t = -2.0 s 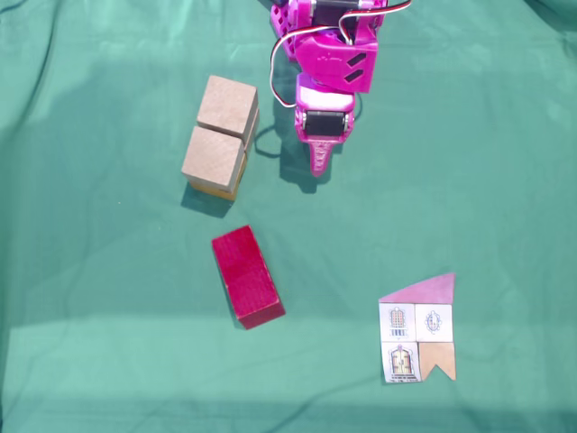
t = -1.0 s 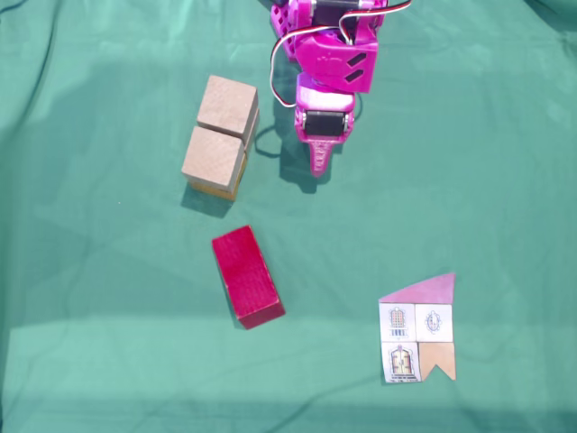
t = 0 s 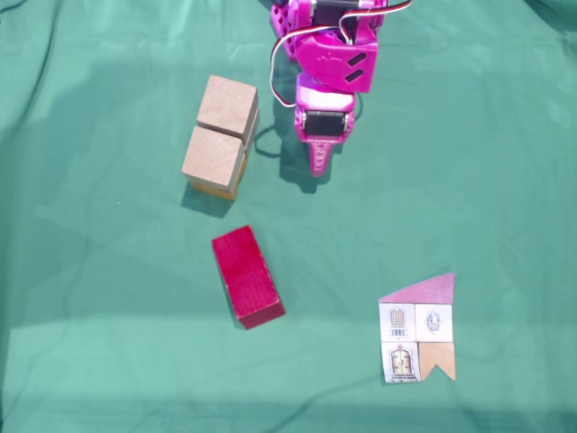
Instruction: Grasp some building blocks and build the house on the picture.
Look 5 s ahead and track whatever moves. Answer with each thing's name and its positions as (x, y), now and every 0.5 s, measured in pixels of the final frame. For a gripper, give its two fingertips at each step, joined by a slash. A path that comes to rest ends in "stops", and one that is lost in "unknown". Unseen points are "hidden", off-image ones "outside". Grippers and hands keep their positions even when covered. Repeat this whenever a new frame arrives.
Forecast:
pink robot gripper: (316, 174)/(317, 171) (318, 174)/(319, 171) (320, 182)/(321, 179) (321, 202)/(323, 199) (318, 214)/(323, 212) (318, 219)/(328, 217) (293, 219)/(304, 219) (270, 223)/(283, 225) (251, 231)/(264, 232) (235, 238)/(249, 240) (233, 248)/(247, 249)

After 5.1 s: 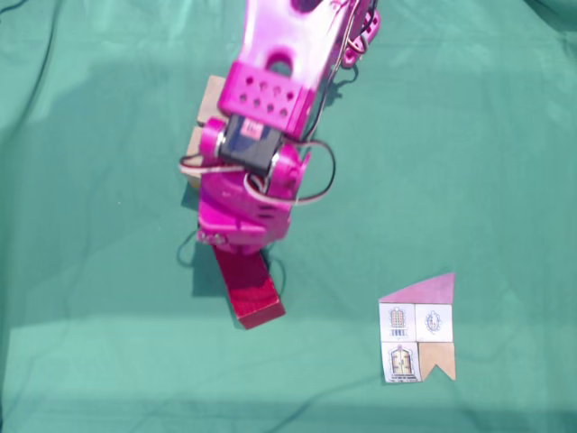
red rectangular block: (248, 277) (248, 277) (248, 277) (248, 277) (248, 277) (248, 277) (248, 277) (248, 278) (250, 283) (253, 288) (253, 290)
pink robot gripper: (233, 250)/(247, 251) (223, 259)/(237, 261) (222, 261)/(236, 263) (225, 264)/(240, 266) (233, 267)/(250, 267) (234, 270)/(258, 268) (208, 276)/(258, 268) (185, 282)/(257, 272) (198, 295)/(269, 279) (210, 308)/(281, 285) (218, 313)/(288, 288)

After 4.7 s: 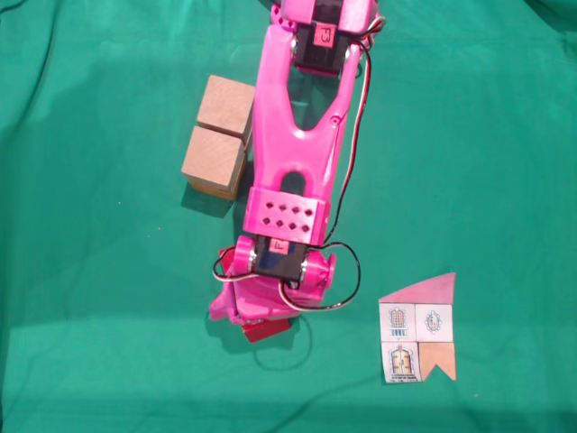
pink robot gripper: (215, 313)/(286, 288) (219, 313)/(289, 289) (224, 314)/(292, 290) (229, 313)/(293, 290) (231, 311)/(292, 289) (219, 319)/(281, 292) (215, 314)/(274, 290) (220, 307)/(272, 289) (222, 306)/(273, 289) stops

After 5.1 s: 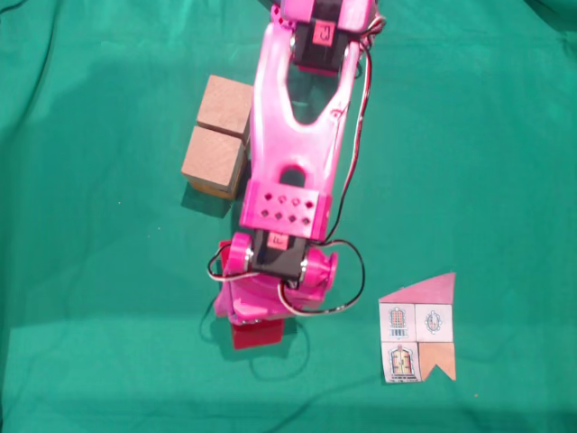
red rectangular block: (251, 292) (249, 300) (246, 307) (248, 295) (256, 255) (263, 220) (266, 192) (268, 165) (269, 154) (270, 154) (240, 138)
pink robot gripper: (224, 307)/(277, 291) (220, 315)/(276, 299) (216, 324)/(275, 307) (216, 313)/(278, 296) (221, 272)/(286, 256) (226, 237)/(293, 222) (231, 208)/(296, 194) (234, 181)/(297, 167) (236, 170)/(299, 157) (238, 170)/(300, 157) (210, 146)/(270, 144)

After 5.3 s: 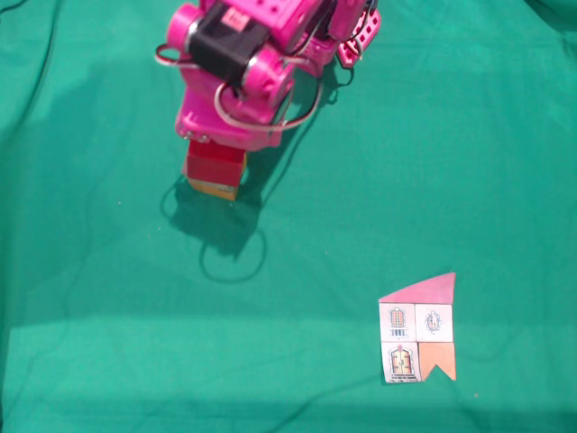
pink robot gripper: (193, 132)/(252, 136) (193, 128)/(251, 135) (194, 127)/(251, 134) (194, 128)/(251, 135) (190, 125)/(247, 134) (188, 123)/(243, 133) (184, 123)/(244, 133) (179, 124)/(245, 135) (176, 124)/(247, 135) (171, 120)/(255, 134) (183, 124)/(262, 137)

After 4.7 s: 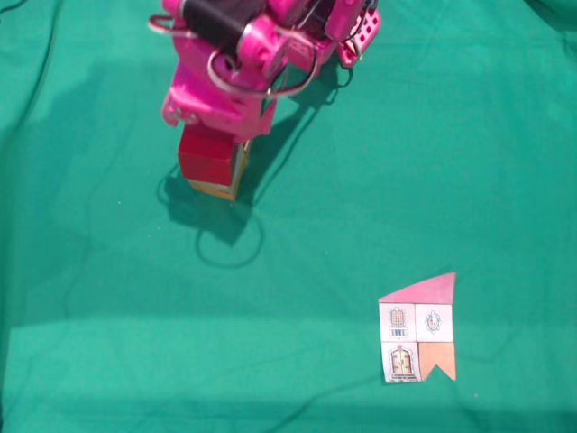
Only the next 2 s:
pink robot gripper: (169, 117)/(261, 133) (193, 128)/(262, 141) (256, 149)/(298, 149) (292, 160)/(315, 156) (309, 164)/(319, 163)

